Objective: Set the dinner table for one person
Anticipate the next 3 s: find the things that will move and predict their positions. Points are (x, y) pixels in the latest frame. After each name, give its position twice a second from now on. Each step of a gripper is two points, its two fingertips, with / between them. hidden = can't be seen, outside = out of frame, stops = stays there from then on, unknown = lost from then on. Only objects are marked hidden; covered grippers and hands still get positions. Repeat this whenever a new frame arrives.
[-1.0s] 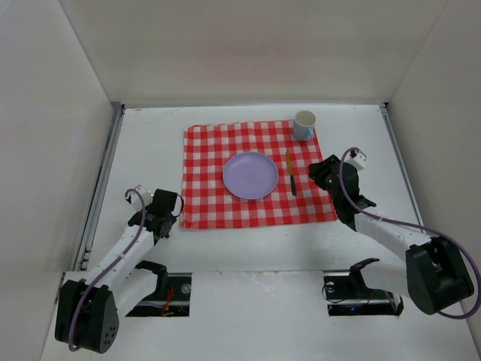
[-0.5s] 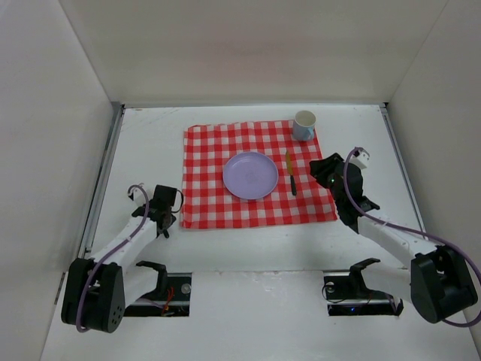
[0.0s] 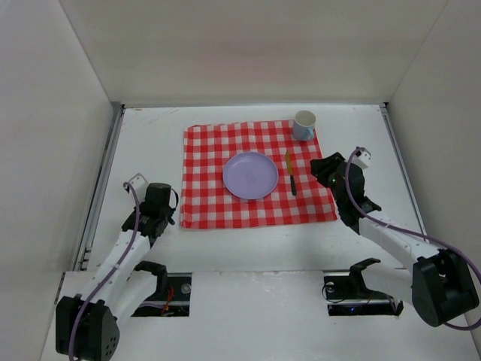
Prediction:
gold fork with dark handle: (162, 203) hidden hidden hidden hidden (210, 180) (210, 180)
robot's left gripper: (161, 211)/(165, 208) (205, 186)/(209, 186) (208, 187)/(212, 187) (209, 188)/(213, 188) (202, 181)/(219, 180) (163, 196)/(189, 182) (149, 220)/(169, 199)
robot's right gripper: (312, 160)/(318, 165) (311, 162)/(318, 167) (310, 165)/(317, 169) (310, 165)/(316, 169) (310, 165)/(317, 169) (312, 162)/(320, 169) (324, 162)/(332, 171)

